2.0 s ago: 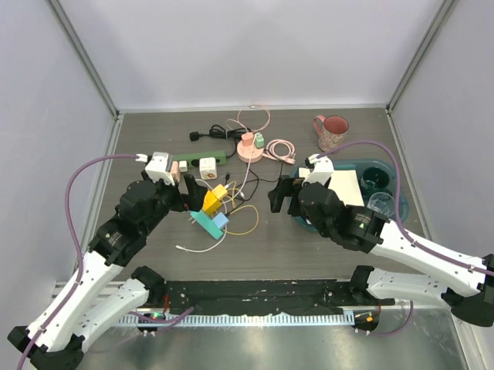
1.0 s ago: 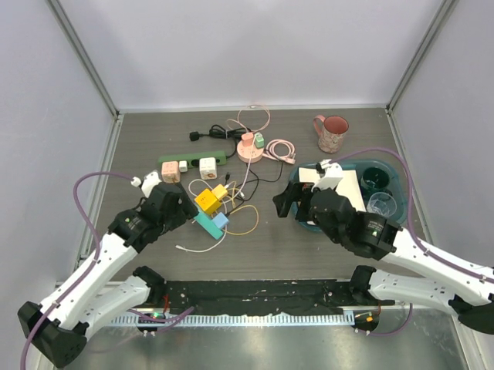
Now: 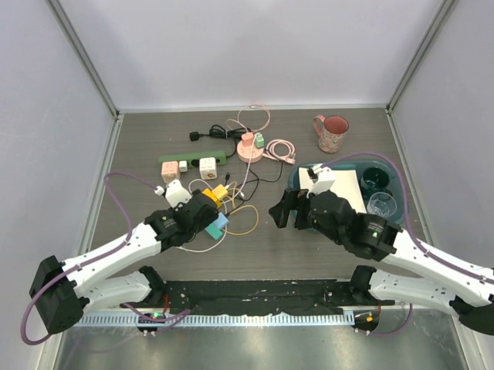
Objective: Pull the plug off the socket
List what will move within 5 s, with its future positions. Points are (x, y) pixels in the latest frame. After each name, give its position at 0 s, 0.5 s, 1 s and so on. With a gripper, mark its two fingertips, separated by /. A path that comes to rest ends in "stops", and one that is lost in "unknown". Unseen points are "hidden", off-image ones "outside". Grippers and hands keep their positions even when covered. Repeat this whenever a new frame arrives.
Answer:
teal triangular socket: (206, 221) (206, 221) (205, 221) (203, 221) (201, 222) (199, 223) (197, 222) (195, 221) (199, 221) (203, 220) (206, 219)
blue charger plug: (221, 220) (220, 222) (219, 223) (217, 223) (215, 225) (213, 228) (211, 229) (210, 229) (214, 228) (218, 228) (223, 229)
small orange charger plug: (220, 192) (221, 193) (221, 193) (222, 195) (222, 196) (224, 198) (224, 197) (223, 196) (228, 196) (232, 196) (237, 197)
yellow cube adapter: (208, 201) (208, 201) (208, 201) (209, 201) (208, 202) (210, 203) (209, 202) (208, 201) (212, 201) (216, 201) (221, 201)
robot's left gripper: (197, 221)/(212, 210) (195, 223)/(214, 210) (195, 223)/(210, 213) (192, 222)/(207, 212) (194, 221)/(201, 217) (192, 221)/(198, 218) (191, 223)/(197, 220) (190, 223)/(196, 220) (192, 223)/(199, 221) (194, 223)/(200, 221) (200, 219)/(207, 217)
robot's right gripper: (270, 210)/(296, 207) (269, 210)/(292, 205) (266, 211)/(289, 205) (251, 218)/(273, 215) (246, 215)/(266, 213) (220, 229)/(240, 230) (205, 230)/(221, 231) (206, 228)/(212, 228) (210, 230)/(216, 230) (214, 229)/(220, 228) (219, 227)/(225, 226)

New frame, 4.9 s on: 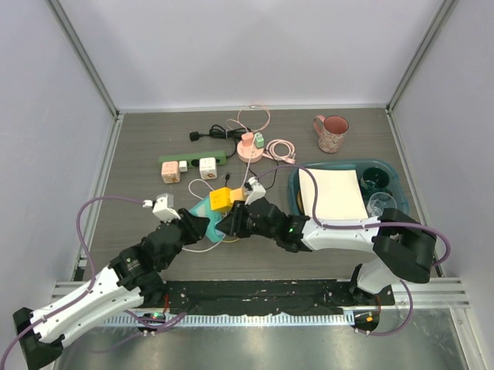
teal triangular socket: (207, 219) (204, 222) (202, 224) (196, 228) stops
blue charger plug: (222, 227) (231, 236) (241, 246) (252, 254) (249, 255) stops
small orange charger plug: (237, 196) (237, 202) (238, 209) (232, 216) (228, 217) stops
yellow cube adapter: (221, 200) (221, 205) (221, 210) (216, 216) (212, 218) stops
robot's left gripper: (199, 220)/(206, 218) (199, 219)/(206, 217) (200, 217)/(207, 216) (191, 220)/(198, 219) (185, 221)/(193, 220) (183, 222)/(191, 220) (184, 225)/(191, 223) (184, 223)/(191, 222) (186, 224)/(193, 223) (186, 225)/(194, 223) (177, 215)/(202, 210)
robot's right gripper: (218, 227)/(224, 226) (225, 229)/(231, 228) (240, 245)/(247, 243) (243, 244)/(257, 241) (236, 225)/(254, 222) (231, 209)/(248, 209) (223, 212)/(238, 217) (221, 214)/(235, 218) (222, 215)/(233, 220) (224, 213)/(229, 216) (224, 214)/(229, 216)

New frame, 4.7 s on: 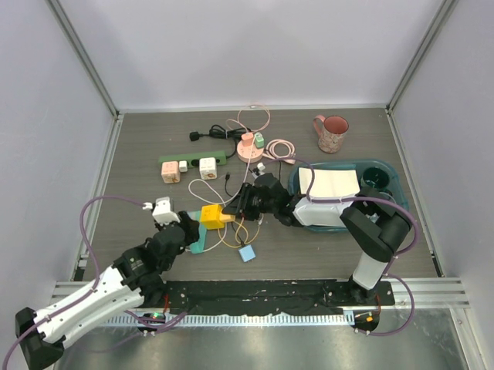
small orange charger plug: (227, 216) (226, 217) (226, 217) (225, 218) (228, 217) (236, 217) (253, 220) (245, 219) stops
robot's left gripper: (184, 223)/(197, 221) (175, 212)/(200, 207) (183, 209)/(209, 206) (194, 212)/(218, 211) (200, 211)/(215, 211) (194, 211)/(213, 211) (175, 202)/(200, 198) (163, 224)/(185, 215) (174, 228)/(192, 222) (179, 226)/(193, 222) (187, 220)/(201, 218)
robot's right gripper: (224, 213)/(230, 215) (222, 214)/(228, 216) (221, 214)/(227, 216) (222, 215)/(228, 216) (223, 215)/(229, 216) (234, 212)/(240, 213) (253, 213)/(269, 214) (256, 208)/(273, 208) (253, 207)/(270, 208) (251, 203)/(266, 199) (232, 221)/(246, 203)

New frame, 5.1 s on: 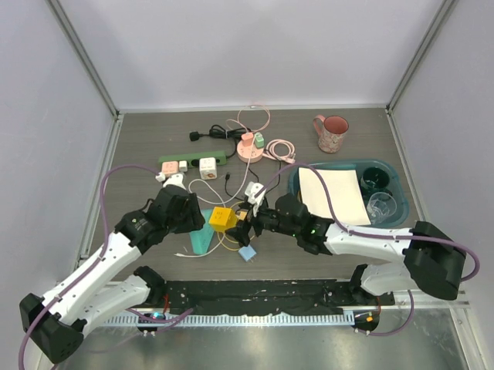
teal triangular socket: (201, 230) (203, 231) (203, 231) (205, 226) (207, 223) (208, 221) (209, 221) (213, 218) (199, 221) (191, 223) (189, 223)
yellow cube adapter: (222, 220) (224, 220) (225, 221) (228, 219) (229, 218) (231, 217) (232, 218) (236, 215) (242, 210) (248, 211) (265, 227)
robot's left gripper: (189, 222)/(203, 220) (191, 222)/(204, 221) (191, 220)/(205, 219) (190, 217)/(211, 215) (204, 219)/(212, 218) (204, 218)/(212, 218) (205, 217)/(214, 217) (209, 214)/(217, 213) (209, 213)/(217, 212) (184, 217)/(193, 215) (179, 221)/(195, 215)
robot's right gripper: (226, 230)/(239, 205) (222, 237)/(233, 214) (223, 232)/(232, 216) (226, 229)/(237, 216) (226, 228)/(237, 216) (226, 227)/(238, 216) (228, 227)/(240, 217) (233, 224)/(244, 214) (238, 224)/(249, 213) (242, 220)/(252, 209) (262, 233)/(277, 224)

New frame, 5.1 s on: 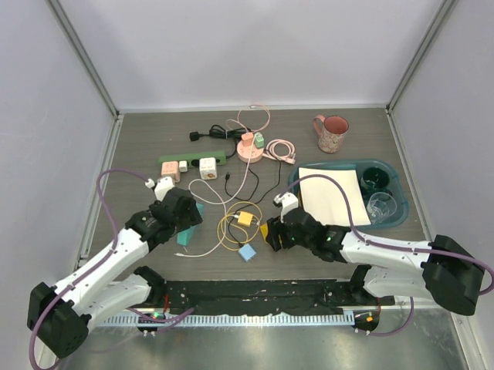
yellow cube adapter: (272, 233) (267, 235) (269, 249) stops
green power strip: (192, 160) (192, 160) (192, 160) (192, 160) (192, 160) (192, 160) (192, 160) (192, 160) (188, 164) (179, 177) (180, 184)
pink cube adapter: (171, 172) (171, 172) (171, 172) (171, 172) (171, 172) (171, 172) (172, 173) (180, 179) (181, 187) (182, 200) (187, 209)
small white charger plug: (183, 166) (183, 166) hidden (183, 166) (183, 166) (183, 166) (184, 166) (189, 169) (187, 174) (183, 185) (186, 193)
bundled black power cord: (221, 134) (221, 134) (221, 134) (221, 134) (221, 134) (221, 134) (221, 133) (222, 124) (217, 129) (202, 146) (202, 153)
robot's left gripper: (176, 223)/(196, 214) (160, 193)/(187, 183) (164, 163)/(189, 160) (191, 142)/(208, 142) (196, 146)/(208, 155) (187, 151)/(197, 161) (189, 155)/(197, 164) (195, 159)/(198, 163) (187, 159)/(193, 163) (177, 171)/(185, 172) (181, 177)/(189, 177)
robot's right gripper: (268, 238)/(283, 230) (261, 237)/(276, 230) (256, 231)/(275, 221) (268, 212)/(289, 206) (272, 209)/(294, 203) (268, 208)/(290, 202) (268, 207)/(290, 199) (267, 205)/(290, 198) (264, 201)/(286, 193) (239, 194)/(263, 179) (218, 192)/(235, 169)

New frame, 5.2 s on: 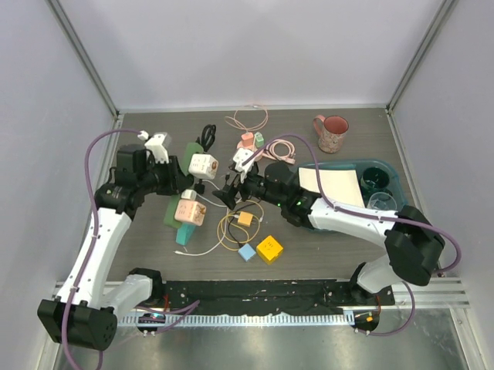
teal triangular socket: (188, 223) (188, 223) (188, 223) (188, 223) (188, 223) (188, 223) (187, 223) (186, 222) (179, 221) (169, 220) (169, 220)
green power strip: (183, 185) (186, 189) (192, 193) (193, 195) (197, 200) (197, 202) (189, 200) (176, 196) (167, 192) stops
white cube adapter: (203, 166) (205, 170) (209, 176) (211, 179) (216, 184) (217, 186) (218, 184) (219, 179) (225, 177) (237, 179) (240, 182)
pink cube adapter: (190, 212) (192, 216) (196, 221) (196, 222) (197, 227) (197, 228) (193, 224) (186, 218) (182, 213) stops
small white charger plug: (188, 195) (191, 199) (195, 204) (197, 206) (198, 210) (199, 211) (193, 208) (183, 202) (178, 198) stops
bundled black power cord: (205, 153) (205, 155) (213, 157) (216, 162) (222, 170) (221, 174) (211, 177) (196, 179) (183, 175) (179, 165) (178, 166)
robot's left gripper: (182, 182)/(190, 182) (185, 185)/(193, 186) (190, 190)/(197, 191) (191, 193)/(198, 193) (194, 197)/(201, 197) (193, 197)/(200, 197) (194, 197)/(202, 197) (177, 191)/(185, 190) (167, 191)/(176, 189) stops
robot's right gripper: (214, 191)/(229, 167) (206, 190)/(219, 165) (204, 187)/(211, 170) (209, 188)/(217, 172) (211, 195)/(219, 179) (212, 194)/(221, 178) (212, 194)/(221, 178) (217, 194)/(226, 178) (223, 181)/(235, 167) (233, 189)/(246, 181) (235, 189)/(251, 179)

